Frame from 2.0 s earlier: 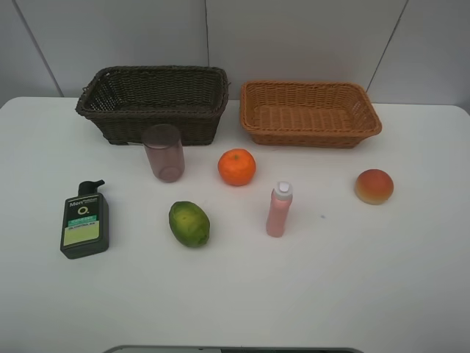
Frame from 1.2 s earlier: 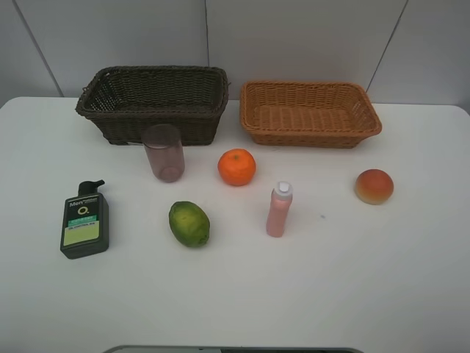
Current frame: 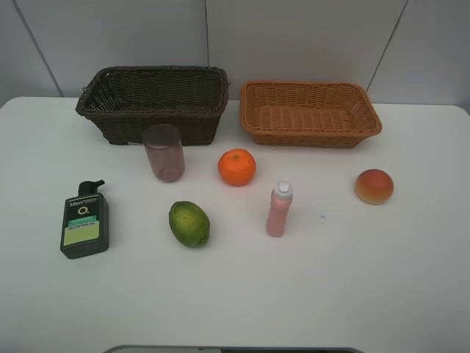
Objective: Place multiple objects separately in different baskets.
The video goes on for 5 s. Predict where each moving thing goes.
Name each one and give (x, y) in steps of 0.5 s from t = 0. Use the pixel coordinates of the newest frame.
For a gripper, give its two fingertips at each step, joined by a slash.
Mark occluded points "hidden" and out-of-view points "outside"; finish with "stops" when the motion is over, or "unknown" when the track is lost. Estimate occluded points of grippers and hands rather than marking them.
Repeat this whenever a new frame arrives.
red-yellow peach: (375, 187) (375, 187) (375, 187) (375, 187) (375, 187) (375, 187) (375, 187) (377, 187) (381, 184) (384, 178) (375, 120)
black robot gripper: outside outside outside (360, 168)/(410, 173) (358, 180)/(411, 183) (353, 179)/(403, 180) (350, 193)/(396, 194) (356, 193)/(395, 191) (359, 190)/(399, 187) (362, 185)/(402, 181) (350, 128)/(393, 122)

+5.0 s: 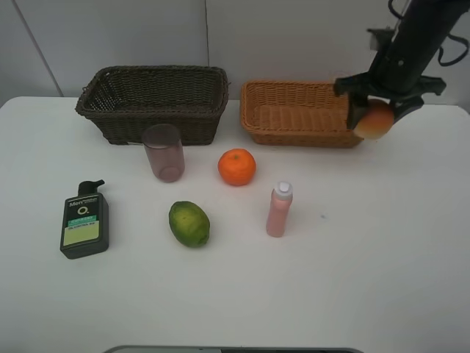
red-yellow peach: (375, 120) (334, 85) (320, 107) (314, 117) stops
black robot gripper: (350, 128)/(393, 122) (314, 93)/(351, 86) (303, 113)/(335, 108) (295, 120)/(332, 118) (286, 111)/(330, 108) (257, 128)/(305, 121) (230, 165)/(282, 153) (215, 163)/(268, 160) (211, 164)/(262, 165) (213, 167)/(263, 168) (215, 172)/(259, 173)

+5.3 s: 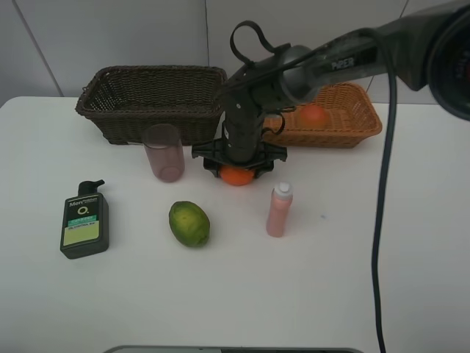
orange: (236, 167) (236, 167) (239, 158) (256, 144) (295, 113) (322, 86) (309, 87) (280, 98) (280, 93) (277, 108) (269, 115)
black robot gripper: (217, 176)/(256, 177) (217, 176)/(256, 177) (218, 170)/(259, 167) (235, 159)/(276, 152) (272, 129)/(314, 122) (298, 98)/(340, 96) (287, 97)/(327, 96) (259, 106)/(296, 106) (259, 101)/(295, 100) (258, 114)/(293, 113) (255, 108)/(295, 105)

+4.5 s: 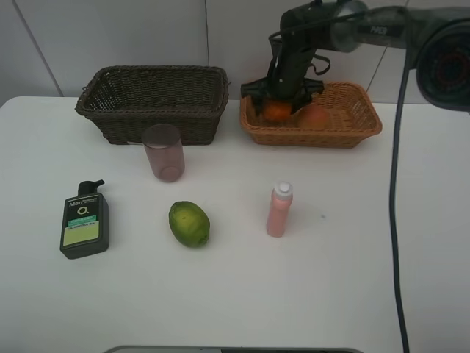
orange: (277, 107) (269, 115) stops
pink bottle with white cap: (279, 209) (279, 209) (279, 209) (279, 209) (279, 209) (279, 209) (279, 209) (282, 210) (284, 210) (285, 210) (280, 179)
black robot gripper: (258, 115)/(293, 113) (255, 108)/(294, 105) (262, 109)/(309, 107) (265, 123)/(320, 121) (258, 166)/(318, 162) (253, 183)/(313, 182) (253, 205)/(311, 202) (265, 215)/(303, 212) (274, 218)/(296, 216) (274, 219)/(296, 216) (268, 189)/(292, 182)

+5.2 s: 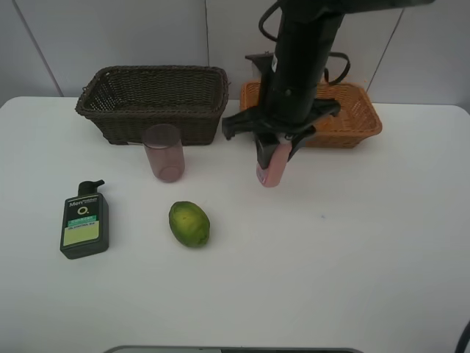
pink bottle with white cap: (276, 157) (212, 75) (186, 52) (192, 78) (196, 100) (195, 111) (195, 113) (195, 113) (195, 113) hidden hidden
black robot gripper: (264, 168)/(289, 160) (201, 83)/(226, 75) (175, 57)/(198, 49) (181, 81)/(202, 76) (182, 93)/(211, 88) (177, 94)/(221, 87) (173, 84)/(220, 80) (165, 121)/(215, 103) (170, 159)/(216, 130) (175, 209)/(211, 161) (161, 235)/(199, 186)

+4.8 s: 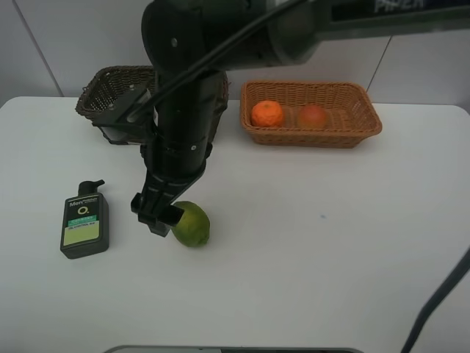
green mango: (189, 224) (189, 224) (189, 224) (189, 225) (189, 227) (189, 228) (192, 228) (210, 187) (250, 122) (300, 87) (332, 84)
black robot gripper: (161, 234)/(198, 183) (162, 238)/(202, 192) (163, 242)/(205, 202) (166, 242)/(205, 206) (170, 240)/(205, 209) (170, 241)/(205, 210) (173, 242)/(208, 209) (191, 199)/(226, 170) (231, 130)/(268, 110) (282, 90)/(318, 82) (315, 85)/(350, 83)

